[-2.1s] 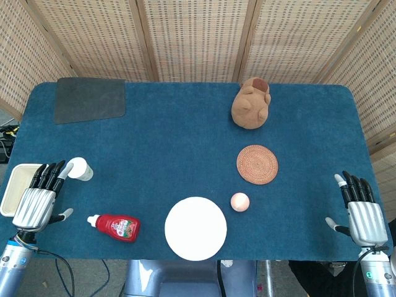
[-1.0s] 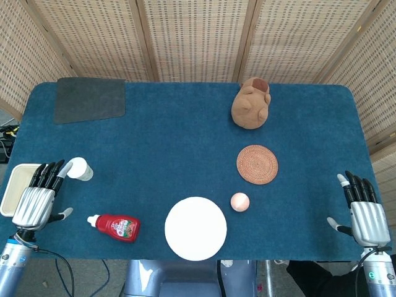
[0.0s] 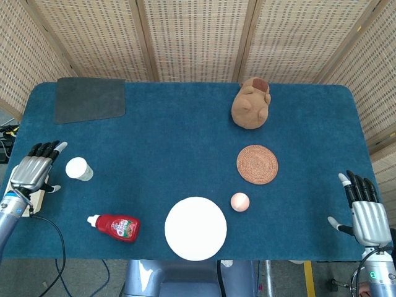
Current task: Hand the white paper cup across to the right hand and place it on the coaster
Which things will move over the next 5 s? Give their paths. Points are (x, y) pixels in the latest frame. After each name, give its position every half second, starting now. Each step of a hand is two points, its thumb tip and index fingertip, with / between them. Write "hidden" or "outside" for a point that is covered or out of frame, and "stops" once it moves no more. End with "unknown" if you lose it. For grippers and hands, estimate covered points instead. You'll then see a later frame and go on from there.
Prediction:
white paper cup: (79, 169) (79, 169) (79, 169) (82, 170) (97, 164) (142, 152) (179, 155) (195, 158) stops
left robot hand: (59, 187)/(66, 144) (72, 185)/(82, 144) (76, 184)/(85, 150) (78, 179)/(84, 157) (93, 171)/(99, 151) (136, 159)/(146, 140) (173, 161)/(185, 142) (186, 165)/(201, 143) (181, 167)/(199, 135) (165, 163)/(180, 126) (109, 174)/(114, 131)
right robot hand: (329, 218)/(340, 174) (332, 217)/(345, 173) (334, 217)/(347, 173) (334, 217)/(346, 173) (335, 216)/(348, 173) (341, 215)/(357, 172) (345, 214)/(363, 172) (347, 214)/(366, 172) (347, 214)/(366, 172) (345, 215)/(362, 172) (337, 215)/(351, 172)

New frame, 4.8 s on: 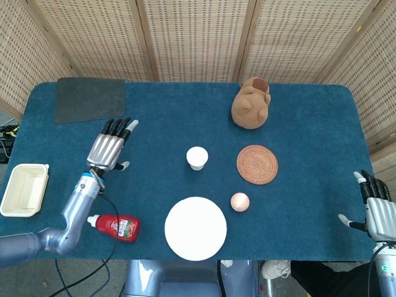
white paper cup: (197, 158) (197, 158) (197, 158) (197, 158) (197, 158) (197, 158) (198, 160) (204, 162) (215, 158) (249, 163) (256, 161)
left robot hand: (128, 163)/(137, 121) (80, 189)/(79, 145) (53, 205)/(45, 161) (53, 204)/(45, 161) (56, 205)/(48, 162) (56, 205)/(50, 162) (58, 205)/(53, 163) (59, 206)/(54, 164) (60, 206)/(55, 164) stops
right robot hand: (339, 215)/(355, 173) (333, 215)/(345, 171) (298, 196)/(301, 152) (230, 187)/(215, 147) (205, 176)/(189, 142) (204, 173)/(189, 142) (205, 173)/(192, 146) (208, 171)/(199, 150) (218, 166)/(210, 146) (254, 173)/(246, 152) (261, 171)/(254, 150)

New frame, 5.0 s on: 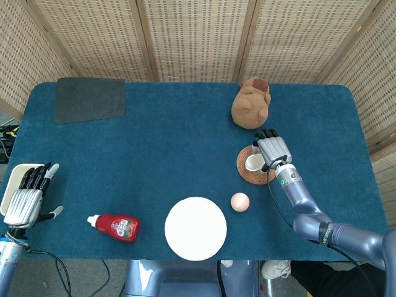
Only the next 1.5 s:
right robot hand: (261, 171)/(254, 150) (263, 171)/(255, 139) (282, 172)/(278, 132) (306, 183)/(308, 141)

